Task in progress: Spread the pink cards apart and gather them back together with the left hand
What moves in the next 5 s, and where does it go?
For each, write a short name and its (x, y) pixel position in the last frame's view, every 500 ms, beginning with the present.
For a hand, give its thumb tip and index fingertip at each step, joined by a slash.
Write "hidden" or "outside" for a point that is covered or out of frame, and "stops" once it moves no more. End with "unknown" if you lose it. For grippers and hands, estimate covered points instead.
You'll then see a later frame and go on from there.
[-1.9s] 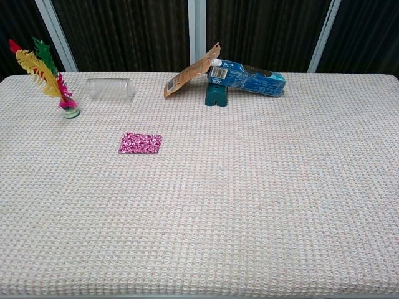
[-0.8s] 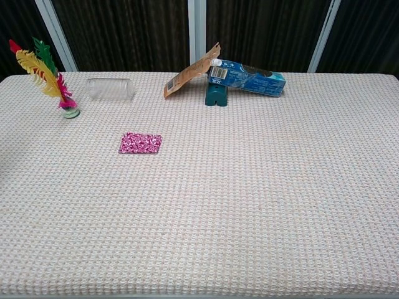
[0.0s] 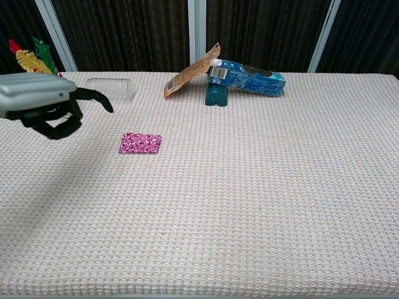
pink patterned card: (141, 143) (141, 143) (141, 143) (137, 153) (130, 169) stops
pink patterned card: (141, 143) (141, 143) (141, 143) (140, 148) (140, 148) (140, 148) (140, 148) (120, 149) (90, 152) (85, 154) (85, 154)
left robot hand: (79, 124)/(112, 111) (113, 145)/(140, 135) (118, 145)/(141, 137) (112, 156)/(138, 149) (105, 168)/(134, 163) (113, 153)/(139, 144) (126, 151)/(150, 142) (113, 156)/(137, 147) (80, 160)/(107, 151) (97, 138)/(120, 120) (118, 153)/(137, 126)

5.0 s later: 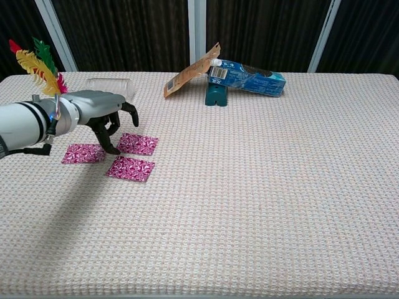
pink patterned card: (137, 144) (137, 144) (137, 144) (137, 144) (136, 144) (135, 138) (129, 145) (130, 161) (131, 166) stops
left robot hand: (118, 153)/(137, 126) (124, 154)/(140, 129) (128, 155)/(143, 132) (130, 156)/(143, 134) (129, 156)/(139, 135) (127, 148)/(137, 128) (119, 157)/(131, 135) (120, 172)/(132, 149) (121, 178)/(133, 155) (120, 178)/(132, 155) (123, 179)/(138, 154)

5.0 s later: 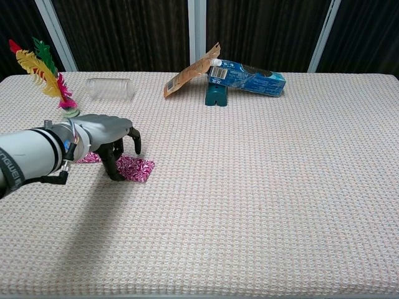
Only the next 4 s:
pink patterned card: (85, 154) (85, 154) (85, 154) (85, 153) (90, 148) (118, 156) (132, 164) (133, 166) (132, 168)
left robot hand: (123, 179)/(138, 154) (84, 161)/(97, 135) (77, 168)/(88, 143) (78, 167)/(87, 144) (81, 161)/(89, 138) (106, 168)/(117, 144) (119, 175)/(132, 152) stops

